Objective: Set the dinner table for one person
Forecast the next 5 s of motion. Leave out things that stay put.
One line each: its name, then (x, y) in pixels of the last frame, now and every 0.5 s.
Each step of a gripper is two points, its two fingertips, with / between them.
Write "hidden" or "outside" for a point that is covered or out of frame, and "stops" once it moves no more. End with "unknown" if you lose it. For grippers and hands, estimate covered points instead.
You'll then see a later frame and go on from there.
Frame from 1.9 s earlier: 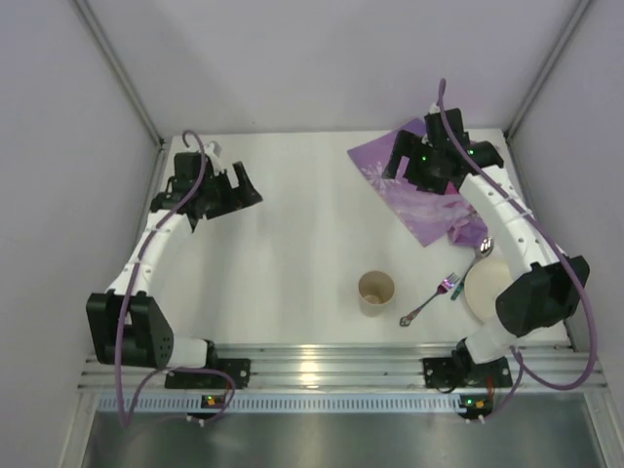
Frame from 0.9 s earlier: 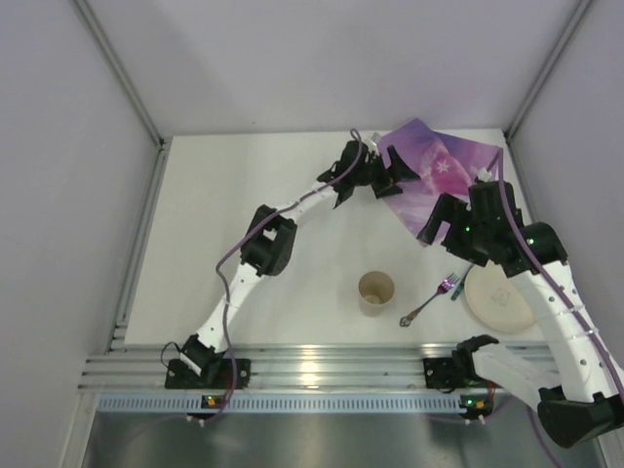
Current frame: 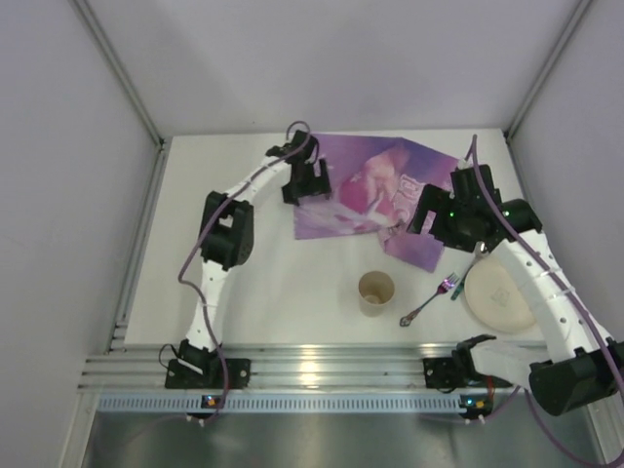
purple Elsa placemat: (376, 201) (329, 213) (329, 214) (329, 214) (329, 214) (329, 214) (330, 225) (330, 220) stops
robot's left gripper: (299, 204)/(327, 197) (242, 224)/(271, 218) (238, 258)/(268, 246) (254, 279)/(280, 261) (258, 228)/(285, 212) (254, 238)/(280, 226) (252, 267)/(277, 250) (259, 245)/(284, 229) (254, 249)/(280, 231) (252, 235)/(278, 217) (251, 236)/(278, 218)
robot's right gripper: (410, 229)/(445, 242) (383, 228)/(414, 239) (384, 191)/(417, 198) (421, 189)/(456, 201) (424, 198)/(458, 211) (423, 200)/(457, 213) (408, 199)/(440, 212) (399, 224)/(432, 233) (386, 247)/(418, 250) (384, 267)/(405, 267) (384, 269)/(404, 268)

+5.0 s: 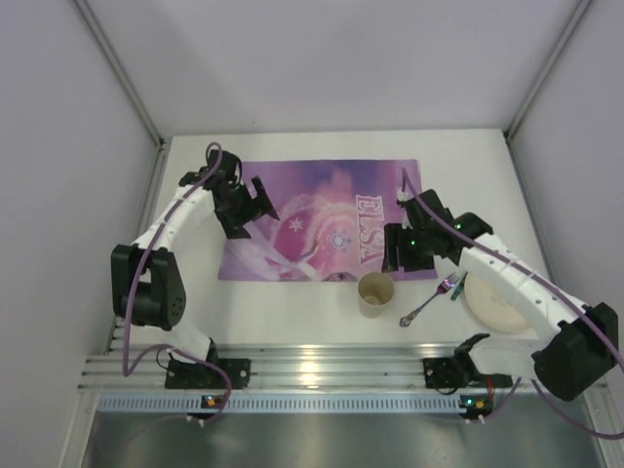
beige cup: (375, 293) (375, 293) (372, 278) (375, 171) (384, 164) (386, 174) stops
robot's left gripper: (251, 236)/(278, 218) (251, 236)/(278, 219) (250, 236)/(277, 219) (252, 231)/(279, 214) (248, 226)/(276, 210) (248, 229)/(276, 213) (249, 232)/(276, 217) (255, 239)/(283, 226) (266, 243)/(295, 233) (284, 249)/(312, 242) (288, 258)/(315, 250)
robot's right gripper: (384, 269)/(404, 268) (385, 275)/(406, 273) (391, 276)/(391, 276) (389, 147)/(389, 147) (406, 161)/(406, 161) (391, 171)/(407, 173) (387, 153)/(421, 159) (489, 241)/(522, 267) (496, 293)/(516, 327) (498, 304)/(508, 339) (489, 310)/(493, 338)

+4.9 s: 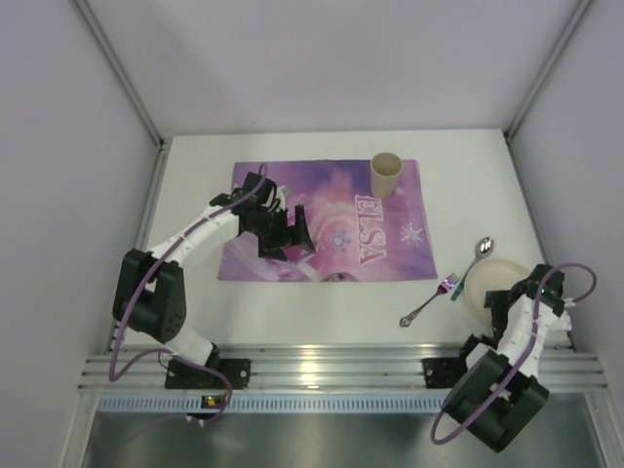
cream plate: (504, 295) (500, 277) (489, 231) (423, 201) (347, 216) (330, 220) (320, 222) stops
green-handled spoon: (473, 268) (448, 252) (434, 243) stops
robot's left gripper: (287, 258)/(314, 250) (286, 256)/(313, 249) (283, 255)/(310, 248) (277, 248)/(306, 241) (244, 247)/(274, 235) (238, 247)/(268, 234) (239, 249)/(269, 235) (246, 251)/(275, 238) stops
robot's right gripper: (488, 309)/(492, 339) (501, 312)/(501, 312) (534, 262)/(534, 262) (420, 230)/(420, 230) (365, 212)/(366, 212) (351, 230)/(351, 230) (346, 222)/(367, 229) (428, 220)/(449, 232) (436, 250)/(452, 256) (431, 247)/(445, 251) (439, 244)/(453, 248)

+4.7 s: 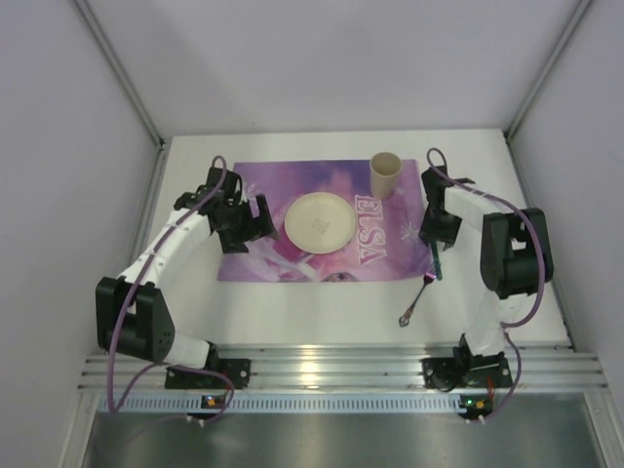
green-handled spoon: (434, 243) (440, 243) (445, 244) (462, 230) (412, 223) (388, 226) (378, 229) stops
robot's left gripper: (249, 250)/(278, 238) (249, 249)/(278, 237) (251, 244)/(280, 232) (251, 242)/(280, 230) (250, 242)/(280, 230) (249, 239)/(278, 228) (252, 238)/(284, 230) (337, 237)/(368, 249) (386, 281)/(410, 304) (400, 288)/(423, 311) (413, 287)/(430, 305)
robot's right gripper: (430, 244)/(445, 248) (445, 246)/(458, 250) (444, 252)/(448, 253) (462, 235)/(464, 236) (400, 218)/(403, 218) (385, 229)/(388, 229) (373, 231)/(391, 231) (407, 194)/(433, 197) (448, 222)/(477, 229) (455, 238)/(485, 245) (464, 245)/(495, 252)

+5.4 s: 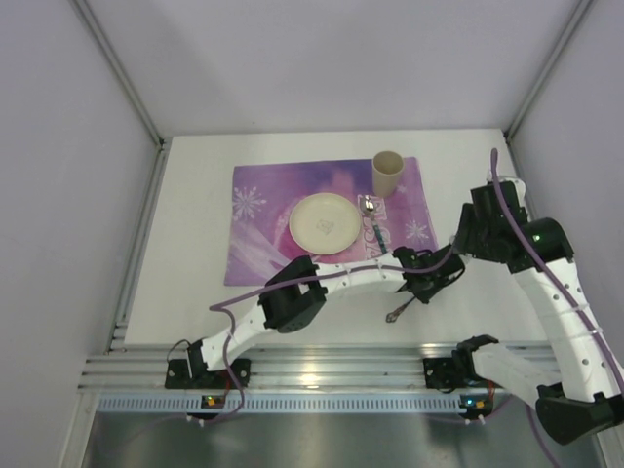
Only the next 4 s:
iridescent metal fork: (415, 296) (430, 316) (371, 270) (277, 206) (269, 222) (272, 235) stops
robot's left gripper: (419, 292)/(425, 298) (437, 314)/(437, 314) (379, 259)/(379, 259) (269, 200)/(269, 200) (265, 221)/(265, 221) (269, 229)/(273, 228) (249, 216)/(280, 208) (243, 231)/(275, 221) (256, 241)/(289, 234)
robot's right gripper: (464, 246)/(494, 251) (455, 244)/(484, 249) (466, 201)/(495, 213) (463, 170)/(492, 184) (457, 179)/(486, 192) (457, 184)/(488, 197) (447, 177)/(487, 190) (404, 221)/(435, 226) (396, 231)/(425, 235)

